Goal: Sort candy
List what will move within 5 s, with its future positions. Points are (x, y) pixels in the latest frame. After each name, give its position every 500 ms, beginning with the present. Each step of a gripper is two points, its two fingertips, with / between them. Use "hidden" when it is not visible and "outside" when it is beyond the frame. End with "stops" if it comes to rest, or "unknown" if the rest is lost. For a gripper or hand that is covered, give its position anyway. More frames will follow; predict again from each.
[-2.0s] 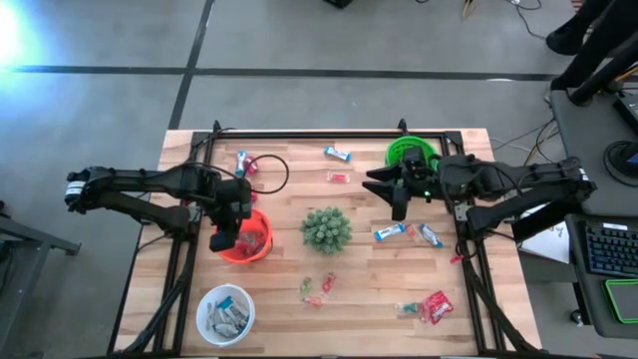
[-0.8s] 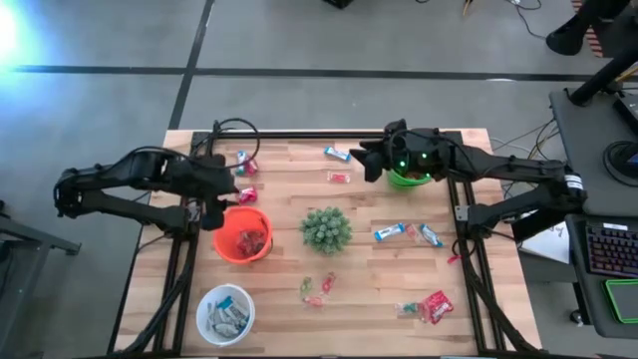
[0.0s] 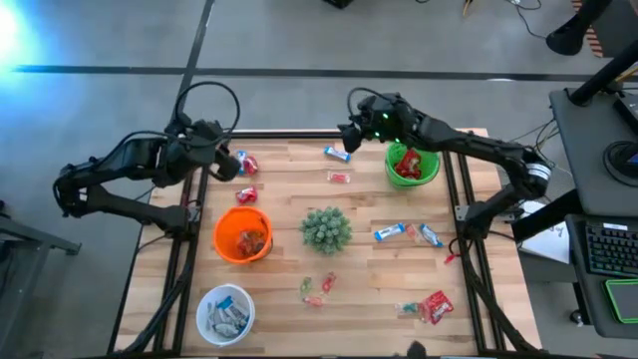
robot's left gripper: (223, 129)/(231, 136) (211, 119)/(221, 124) (204, 125)/(213, 129) (202, 128)/(212, 133) (228, 145)/(237, 149) (245, 159)/(253, 162) (245, 164)/(254, 166) (248, 165)/(256, 166) (248, 164)/(257, 164) (250, 168)/(255, 168) (257, 162)/(257, 162)
robot's right gripper: (339, 125)/(348, 118) (339, 119)/(348, 109) (335, 122)/(342, 113) (336, 123)/(343, 114) (337, 125)/(344, 115) (339, 128)/(346, 118) (340, 129)/(348, 120) (343, 132)/(350, 123) (345, 135)/(352, 126) stops

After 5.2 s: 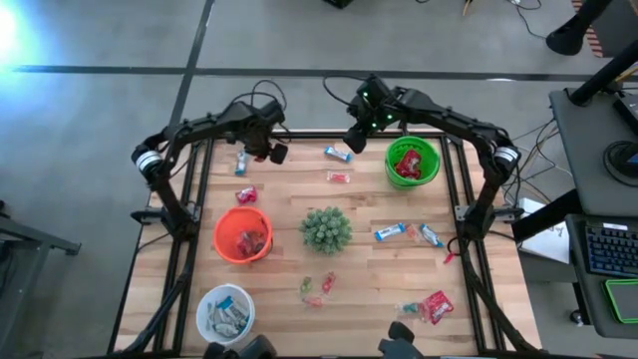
red candy packet: (259, 154) (275, 147) (290, 141) (300, 135) (302, 134) (305, 136) (318, 141) (325, 144) hidden hidden (414, 159)
robot's left gripper: (262, 156)/(262, 156) (273, 138)/(273, 138) (290, 144)/(290, 144) (296, 143)/(296, 143) (300, 141)/(300, 141) (300, 139)/(300, 139) (300, 136)/(300, 142) (297, 138)/(297, 147) (293, 144)/(293, 152) (292, 145)/(292, 153) (284, 146)/(285, 154)
robot's right gripper: (344, 140)/(350, 131) (333, 141)/(338, 132) (307, 140)/(309, 131) (303, 132)/(307, 125) (300, 133)/(303, 127) (300, 133)/(300, 133) (305, 137)/(305, 137) (335, 140)/(335, 140) (364, 144)/(365, 144) (397, 146)/(397, 145) (411, 152)/(411, 152)

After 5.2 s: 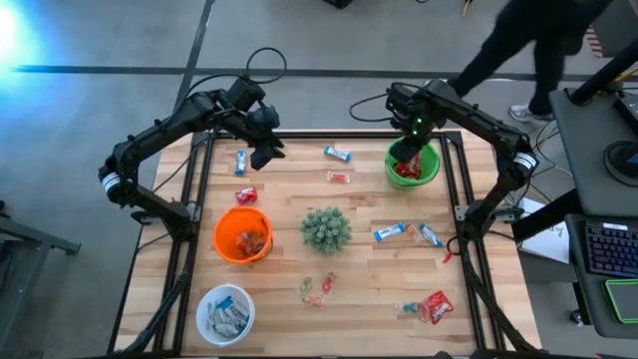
robot's left gripper: (283, 147)/(284, 156) (278, 152)/(279, 161) (274, 155)/(275, 164) (267, 159)/(266, 168) (263, 160)/(263, 169) stops
robot's right gripper: (413, 152)/(415, 150) (411, 155)/(420, 148) (408, 165)/(419, 158) (420, 195)/(431, 188) (433, 220)/(445, 213) (429, 236)/(441, 230) (427, 241)/(439, 235) (426, 241)/(437, 235) (427, 242)/(437, 235) (429, 245)/(439, 238) (432, 245)/(439, 241)

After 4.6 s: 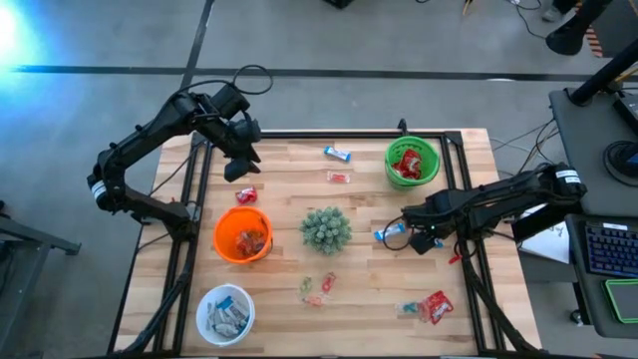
blue and silver candy bar: (431, 235) (430, 235) (426, 233) (416, 220) (392, 192) (369, 177) (346, 161) (333, 157) (321, 157) (312, 157) (312, 158)
robot's left gripper: (259, 163)/(259, 172) (260, 163)/(259, 172) (260, 163)/(260, 171) (263, 158)/(263, 167) (276, 143)/(278, 152) (288, 134)/(289, 142) (298, 139)/(295, 147) (310, 149)/(306, 156) (317, 154)/(312, 161) stops
robot's right gripper: (430, 245)/(439, 238) (433, 244)/(438, 242) (431, 241)/(432, 241) (419, 230)/(419, 230) (395, 200)/(395, 199) (378, 176)/(378, 176) (347, 166)/(347, 166) (323, 166)/(323, 166) (313, 167)/(313, 167) stops

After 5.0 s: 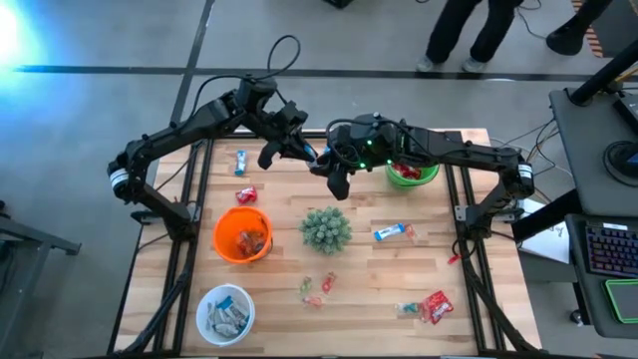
blue and silver candy bar: (312, 158) (300, 174) (273, 178) (249, 183) (239, 200) hidden hidden hidden hidden hidden (229, 314)
robot's left gripper: (315, 158)/(315, 159) (304, 171)/(304, 172) (275, 185)/(275, 185) (254, 179)/(254, 180) (243, 195)/(243, 196) (232, 235)/(233, 236) (227, 290)/(227, 291) (228, 315)/(228, 318) (225, 314)/(228, 326) (242, 291)/(245, 304) (248, 264)/(251, 277)
robot's right gripper: (311, 170)/(313, 163) (331, 161)/(335, 151) (347, 160)/(351, 150) (351, 156)/(356, 147) (351, 157)/(357, 147) (358, 162)/(363, 152) (363, 163)/(369, 155) (369, 175)/(375, 166) (370, 185)/(376, 176) (354, 227)/(355, 215) (338, 257)/(335, 244)

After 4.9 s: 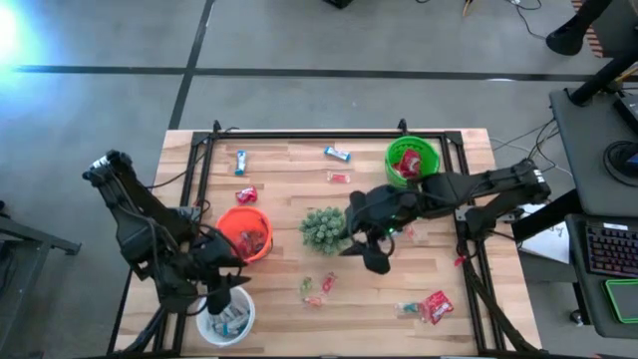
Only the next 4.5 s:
small red candy in clear wrapper: (313, 300) (313, 300) (313, 300) (313, 300) (313, 300) (314, 300) (314, 299) (311, 297) (298, 275) (288, 260)
robot's left gripper: (248, 267)/(250, 280) (249, 255)/(252, 267) (249, 255)/(252, 268) (249, 255)/(252, 268) (249, 257)/(252, 269) (249, 257)/(252, 270) (250, 257)/(252, 269) (250, 257)/(252, 269) (259, 243)/(263, 254) (270, 244)/(273, 257)
robot's right gripper: (341, 254)/(338, 240) (329, 278)/(327, 265) (317, 294)/(316, 282) (314, 297)/(314, 287) (315, 305)/(315, 295) (317, 308)/(317, 298) (318, 303)/(318, 303) (314, 302)/(314, 302) (301, 279)/(301, 279) (288, 257)/(288, 257)

